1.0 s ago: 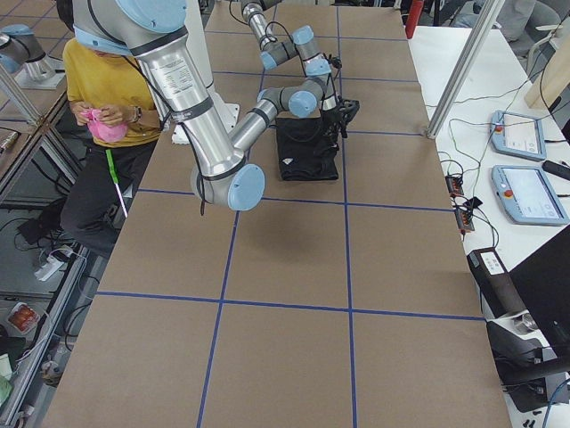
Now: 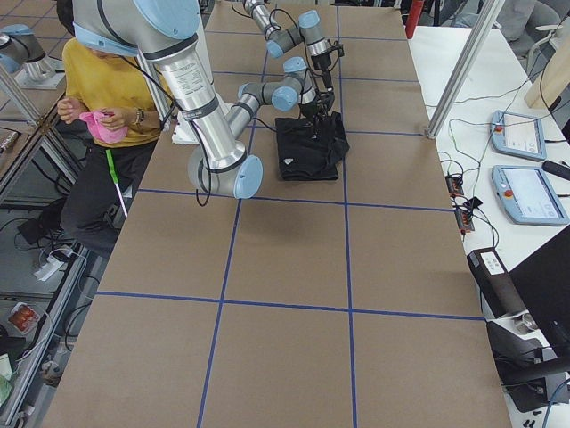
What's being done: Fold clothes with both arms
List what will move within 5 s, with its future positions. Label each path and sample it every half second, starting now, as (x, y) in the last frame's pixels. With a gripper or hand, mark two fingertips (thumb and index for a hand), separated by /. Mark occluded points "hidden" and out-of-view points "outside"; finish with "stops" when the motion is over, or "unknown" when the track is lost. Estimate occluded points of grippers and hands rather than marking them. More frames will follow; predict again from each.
black T-shirt: (310, 147) (311, 148) (311, 149) (318, 153) (330, 160) (341, 167) stops
hand on the left: (85, 108)/(78, 104) (79, 82)/(68, 76) (72, 56)/(57, 48) (69, 45)/(53, 36) (69, 45)/(56, 37) (69, 45)/(58, 37) (69, 46)/(59, 38) (69, 46)/(60, 39) outside outside outside
robot's left gripper: (331, 91)/(331, 97) (331, 91)/(331, 96) (330, 91)/(331, 96) (330, 89)/(330, 94) (330, 89)/(330, 94) (329, 89)/(329, 94) (327, 75)/(324, 82) (333, 31)/(329, 40) outside/(331, 7) outside outside
robot's right gripper: (323, 128)/(317, 141) (325, 138)/(322, 146) (319, 147)/(319, 148) (335, 159)/(335, 159) (355, 158)/(355, 158) (359, 156)/(359, 166) (369, 159)/(371, 174) (362, 200)/(367, 222) (333, 257)/(338, 287) (303, 270)/(305, 303) (305, 262)/(306, 291)

